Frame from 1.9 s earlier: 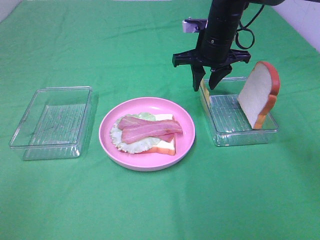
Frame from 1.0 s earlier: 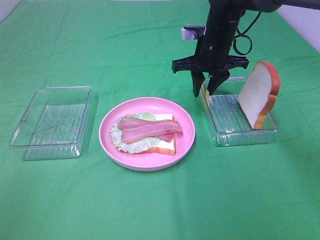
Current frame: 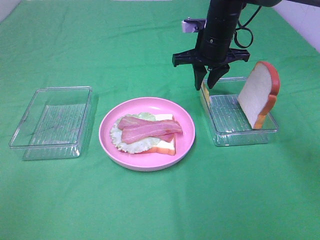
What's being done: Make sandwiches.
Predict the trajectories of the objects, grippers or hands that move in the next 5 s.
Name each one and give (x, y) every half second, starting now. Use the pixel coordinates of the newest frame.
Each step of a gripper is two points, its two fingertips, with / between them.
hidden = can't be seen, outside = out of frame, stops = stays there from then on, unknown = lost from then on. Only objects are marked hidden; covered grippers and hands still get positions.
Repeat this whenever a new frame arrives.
yellow cheese slice: (206, 97) (206, 97) (204, 87) (175, 78) (138, 101) (136, 119) (143, 126) (146, 128) stops
black robot gripper: (198, 90)/(210, 88) (201, 92)/(207, 91) (201, 82)/(206, 80) (175, 72)/(180, 70) (139, 95)/(144, 93) (142, 114)/(146, 112) (151, 115)/(168, 114) (179, 94)/(213, 92) (235, 62)/(277, 57) (247, 78)/(286, 72) (254, 87)/(278, 82)

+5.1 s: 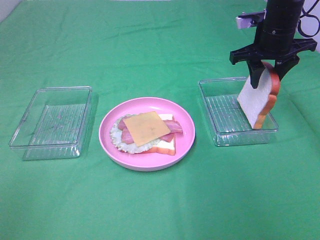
white bread slice: (258, 94) (255, 83) (228, 62) (175, 83) (158, 97) (144, 111) (135, 121) (139, 124) stops
black robot gripper: (254, 88)/(277, 83) (259, 75)/(272, 70) (237, 52)/(251, 48) (189, 74)/(203, 77) (172, 90)/(186, 94) (157, 106)/(170, 110) (147, 117)/(163, 123) (150, 117)/(177, 128) outside outside outside

